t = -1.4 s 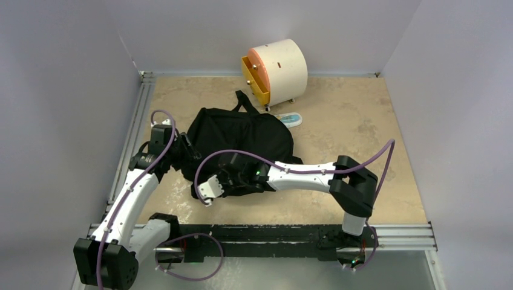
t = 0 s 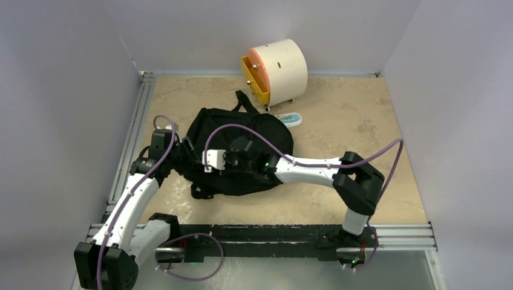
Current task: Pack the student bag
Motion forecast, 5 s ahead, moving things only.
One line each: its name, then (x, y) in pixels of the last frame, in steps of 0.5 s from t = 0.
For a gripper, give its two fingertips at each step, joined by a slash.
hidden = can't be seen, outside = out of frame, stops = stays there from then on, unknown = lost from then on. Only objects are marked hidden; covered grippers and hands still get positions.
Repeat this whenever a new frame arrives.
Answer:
robot's left gripper: (197, 165)/(206, 160) (206, 175)/(214, 168) (218, 175)/(225, 166) (217, 173)/(224, 165) (219, 170)/(221, 168) (219, 176)/(220, 176) (218, 179)/(219, 179) (218, 180)/(219, 179) (218, 179)/(219, 179) (218, 181)/(219, 180) (215, 171)/(216, 170)
robot's right gripper: (221, 158)/(221, 158) (226, 149)/(226, 149) (225, 150)/(225, 150) (224, 149)/(224, 149) (224, 150)/(224, 150) (232, 137)/(232, 137) (237, 122)/(237, 122) (242, 112)/(242, 112) (243, 108)/(243, 108) (258, 98)/(258, 98) (248, 96)/(250, 94)

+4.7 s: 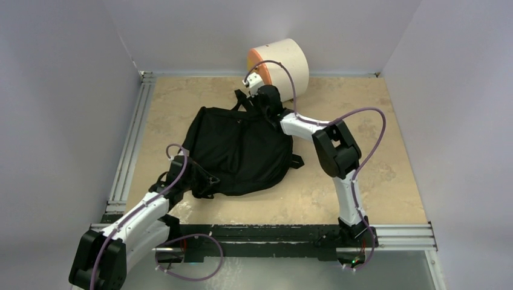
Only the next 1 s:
robot's left gripper: (218, 181)/(218, 180) (212, 157)/(214, 155) (201, 148)/(210, 145)
robot's right gripper: (257, 98)/(257, 98) (249, 95)/(253, 91) (270, 113)/(283, 112)

